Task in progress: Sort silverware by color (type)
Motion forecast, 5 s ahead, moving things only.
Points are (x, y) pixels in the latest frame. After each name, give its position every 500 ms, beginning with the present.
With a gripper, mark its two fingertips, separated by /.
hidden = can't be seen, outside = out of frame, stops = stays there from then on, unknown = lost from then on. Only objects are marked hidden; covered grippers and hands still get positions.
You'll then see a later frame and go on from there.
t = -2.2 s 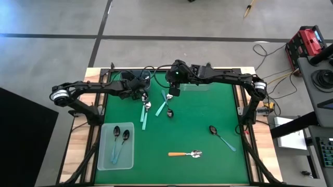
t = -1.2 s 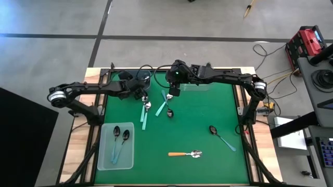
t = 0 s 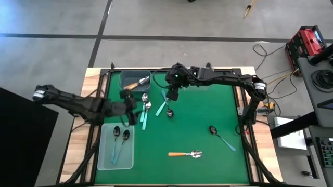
robot's left gripper: (143, 101)/(145, 109) (134, 101)/(137, 111) (122, 85)/(127, 93) (131, 76)/(135, 82) (135, 79)/(136, 81) (134, 83)/(136, 84) (132, 82)/(135, 86) (133, 84)/(136, 88) (135, 85)/(136, 87) (136, 84)/(137, 85) (137, 81)/(137, 82)
robot's right gripper: (166, 87)/(168, 83) (157, 85)/(158, 83) (155, 79)/(155, 79) (158, 74)/(158, 74) (161, 75)/(161, 75) (163, 76)/(163, 75) stops

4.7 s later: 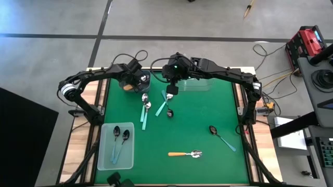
robot's left gripper: (137, 82)/(138, 83) (137, 81)/(137, 82) (136, 79)/(138, 82) (141, 77)/(143, 80) (143, 85)/(144, 88) (143, 84)/(144, 87) (140, 84)/(141, 87) (131, 81)/(132, 84) stops
robot's right gripper: (164, 77)/(164, 77) (164, 77)/(164, 77) (165, 78)/(165, 78) (169, 89)/(169, 89) (175, 113)/(175, 113) (190, 132)/(190, 132) (205, 137)/(205, 136) (218, 133)/(218, 133) (219, 135)/(220, 134) (217, 137)/(220, 132) (217, 138)/(219, 135)

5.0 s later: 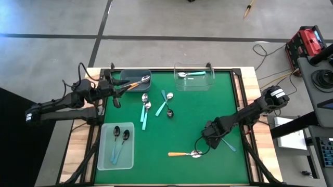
black spoon with blue handle: (222, 138) (222, 140) (200, 127) (177, 115) (166, 107) (162, 103) (160, 101) (159, 104) (158, 106) stops
robot's left gripper: (130, 81)/(131, 85) (131, 82)/(132, 85) (138, 84)/(139, 87) (153, 95)/(153, 99) (157, 100)/(158, 105) (161, 98)/(163, 106) (162, 100)/(162, 100) (164, 108)/(164, 108) (163, 110)/(163, 110) (157, 105)/(157, 110) (155, 99)/(155, 106)
robot's right gripper: (217, 138)/(219, 135) (216, 137)/(216, 137) (196, 129)/(196, 129) (172, 112)/(172, 112) (163, 98)/(163, 98) (159, 97)/(159, 97) (158, 98)/(158, 97) (155, 105)/(156, 101) (155, 106)/(155, 106) (159, 103)/(159, 103) (161, 104)/(161, 104)

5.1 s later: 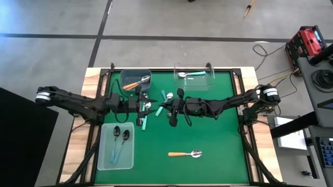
black spoon with blue handle: (161, 106) (161, 106) (162, 106) (162, 106) (147, 115) (124, 141) (119, 145) stops
robot's left gripper: (157, 102)/(158, 109) (163, 105)/(163, 112) (163, 105)/(163, 105) (161, 104)/(161, 104) (148, 111)/(148, 111) (134, 121)/(134, 121) (126, 131)/(126, 131) (125, 130)/(125, 130) stops
robot's right gripper: (161, 104)/(161, 104) (160, 105)/(160, 105) (160, 106)/(160, 105) (160, 108)/(161, 102) (161, 108)/(163, 101) (162, 109)/(163, 102) (162, 109)/(164, 103) stops

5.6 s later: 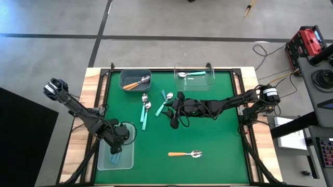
robot's left gripper: (121, 140)/(121, 140) (124, 141)/(124, 141) (125, 138)/(125, 138) (120, 134)/(120, 134) (118, 140)/(118, 140) (113, 147)/(113, 147) (113, 148)/(113, 148) (117, 153)/(117, 153) (118, 151)/(118, 151) (118, 148)/(118, 148) (122, 149)/(122, 149)

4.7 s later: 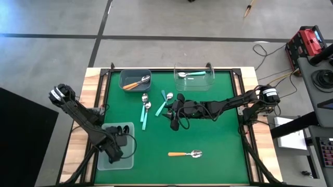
black spoon with blue handle: (116, 143) (116, 144) (118, 145) (122, 145) (121, 144) (121, 144) (122, 146) (124, 148) stops
black spoon with blue handle: (110, 143) (110, 144) (111, 145) (114, 145) (114, 145) (114, 145) (116, 147) stops
black spoon with blue handle: (122, 143) (123, 143) (124, 144) (129, 145) (129, 145) (129, 145) (130, 146) stops
translucent white plastic container: (116, 146) (116, 146) (117, 146) (121, 147) (121, 147) (121, 147) (122, 148) stops
robot's left gripper: (118, 148)/(118, 148) (121, 147)/(121, 147) (120, 147)/(120, 147) (125, 148)/(125, 148) (117, 144)/(117, 144) (118, 144)/(118, 144) (119, 145)/(119, 145) (121, 148)/(121, 148) (131, 140)/(131, 140) (132, 118)/(132, 118) (126, 101)/(126, 101)
robot's right gripper: (162, 113)/(164, 107) (162, 114)/(164, 107) (162, 114)/(164, 107) (162, 114)/(164, 107) (162, 114)/(164, 107) (162, 114)/(164, 107) (162, 114)/(164, 107) (162, 114)/(164, 108) (163, 118)/(164, 111) (159, 112)/(162, 106) (161, 104)/(163, 98)

